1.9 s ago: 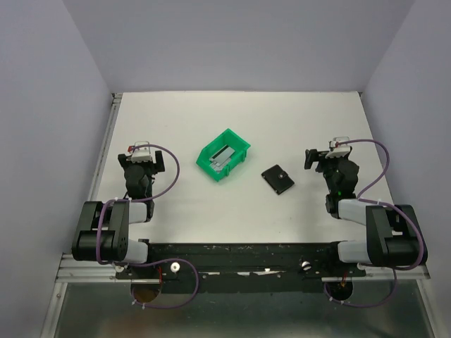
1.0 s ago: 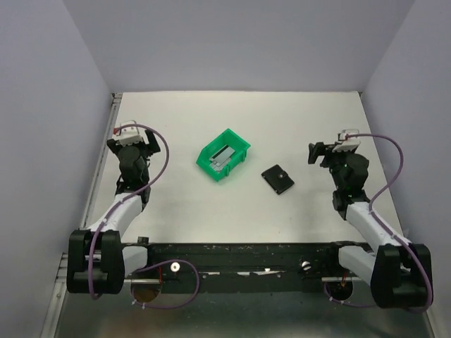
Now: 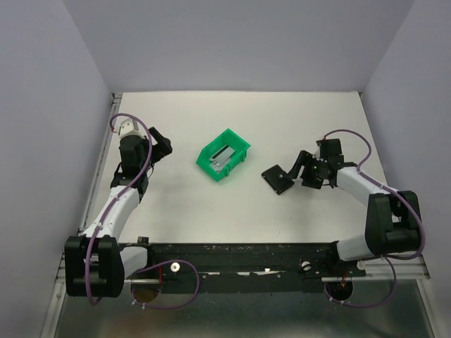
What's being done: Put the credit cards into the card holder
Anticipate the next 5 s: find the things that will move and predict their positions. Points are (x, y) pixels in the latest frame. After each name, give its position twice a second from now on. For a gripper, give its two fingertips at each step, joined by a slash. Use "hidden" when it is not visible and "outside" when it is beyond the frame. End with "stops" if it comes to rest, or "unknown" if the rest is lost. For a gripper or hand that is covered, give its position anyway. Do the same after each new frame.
black card holder: (278, 180) (277, 179) (274, 180) (285, 174) (284, 163) (285, 146) (285, 150) (285, 155) (281, 158) stops
robot's left gripper: (151, 148)/(168, 139) (157, 148)/(174, 139) (168, 143)/(178, 137) (210, 153)/(219, 151) (237, 158)/(241, 157) (252, 167)/(253, 165) (267, 171)/(267, 167) (276, 167)/(274, 163) (280, 159)/(278, 155) (276, 159)/(275, 157) (276, 159)/(276, 159)
robot's right gripper: (288, 176)/(302, 183) (288, 179)/(293, 182) (289, 180)/(289, 180) (289, 166)/(289, 166) (292, 156)/(292, 156) (296, 140)/(296, 140) (296, 144)/(296, 144) (297, 149)/(297, 149) (297, 156)/(297, 156) (299, 158)/(299, 158) (301, 159)/(301, 159)

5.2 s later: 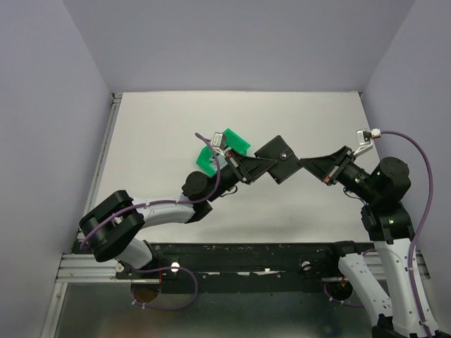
black card holder: (278, 159) (262, 168) (238, 182) stops
robot's left gripper: (276, 160)/(276, 160) (260, 167)/(260, 167) (239, 183)/(239, 183) stops
robot's right gripper: (301, 159)/(301, 159) (300, 164)/(311, 165) (283, 174)/(296, 175) (255, 172)/(266, 173) (241, 172)/(250, 173) (236, 175)/(245, 177) (239, 179)/(242, 180) (257, 185)/(261, 185) (244, 179)/(254, 179) (240, 177)/(246, 177) (243, 176)/(247, 176)

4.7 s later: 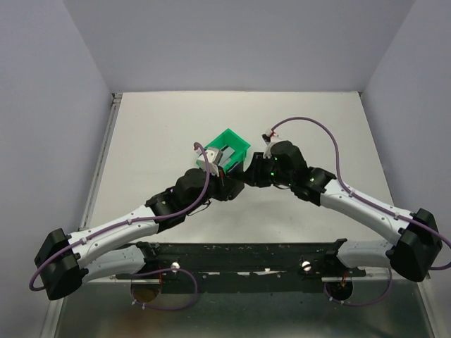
black card holder: (235, 181) (235, 181) (236, 181) (237, 181) (240, 185) (248, 199) (254, 206) (257, 205) stops
robot's left gripper: (237, 182)/(237, 182) (237, 182)/(237, 182) (237, 182)/(237, 182) (238, 182)/(238, 182) (238, 184)/(238, 184) (240, 195)/(242, 196) (238, 204)/(240, 205) (236, 196)/(241, 198) (222, 187)/(230, 189) (207, 173)/(215, 174) (205, 168)/(213, 169)
robot's right gripper: (241, 177)/(245, 177) (243, 176)/(247, 176) (247, 178)/(251, 178) (248, 178)/(251, 177) (252, 181)/(252, 181) (265, 200)/(265, 200) (270, 212)/(270, 212) (275, 211)/(275, 211) (269, 204)/(282, 204) (276, 194)/(292, 195) (277, 190)/(295, 191)

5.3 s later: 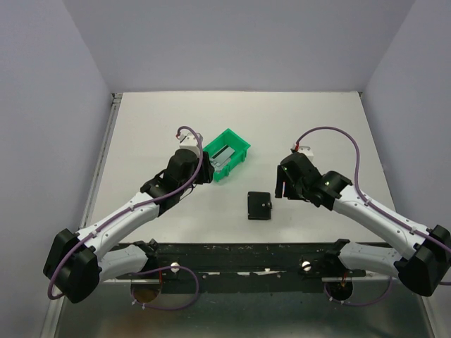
robot's right gripper: (277, 190)/(295, 191) (275, 187)/(294, 189) (273, 188)/(294, 190) (272, 188)/(295, 190) (270, 188)/(293, 191) (270, 187)/(291, 190) (267, 183)/(287, 187) (261, 184)/(281, 188) (260, 181)/(280, 186) stops

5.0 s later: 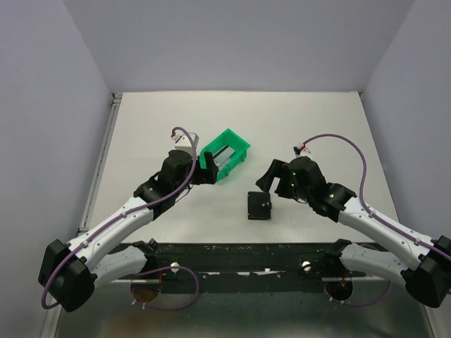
green plastic bin: (223, 155) (223, 155) (223, 155) (223, 155) (223, 155) (222, 161) (223, 180) (224, 205) stops
grey credit cards: (222, 158) (222, 158) (222, 158) (222, 158) (222, 158) (222, 164) (222, 184) (224, 210) stops
robot's left gripper: (196, 166)/(217, 167) (196, 166)/(217, 167) (195, 165)/(215, 166) (194, 165)/(215, 166) (194, 165)/(215, 166) (191, 165)/(212, 166) (187, 169)/(208, 169) (192, 191)/(211, 190) (200, 201)/(214, 199) (205, 201)/(214, 199) (208, 202)/(212, 201)
robot's right gripper: (258, 182)/(277, 187) (250, 173)/(269, 179) (232, 160)/(248, 170) (225, 154)/(238, 162) (229, 159)/(236, 164) (233, 161)/(234, 161) (236, 179)/(237, 179) (237, 201)/(238, 201) (235, 201)/(240, 202) (237, 196)/(246, 197) (225, 187)/(232, 186)

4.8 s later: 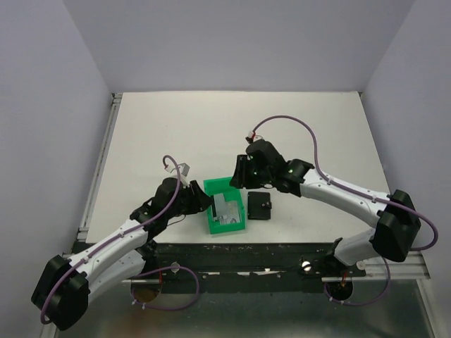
green plastic bin: (225, 205) (224, 208) (222, 208) (216, 206) (213, 203) (217, 204) (221, 207) (220, 206) (218, 204) (226, 204) (230, 206)
grey credit cards: (225, 209) (223, 212) (221, 212) (216, 209) (213, 207) (217, 208) (220, 212) (219, 211) (218, 208) (226, 208) (229, 211)
robot's left gripper: (207, 201)/(213, 200) (211, 201)/(211, 201) (211, 201)/(211, 201) (203, 201)/(203, 201) (199, 199)/(199, 199) (203, 202)/(205, 201) (207, 202)/(207, 202) (205, 201)/(205, 201) (200, 201)/(205, 198) (207, 207)/(214, 204) (217, 203)/(217, 203)
robot's right gripper: (231, 184)/(240, 183) (220, 198)/(227, 198) (220, 198)/(228, 196) (216, 193)/(224, 192) (215, 196)/(223, 195) (218, 194)/(227, 192) (214, 199)/(221, 196) (216, 197)/(225, 194) (217, 198)/(226, 196) (224, 198)/(233, 195) (225, 199)/(234, 196)

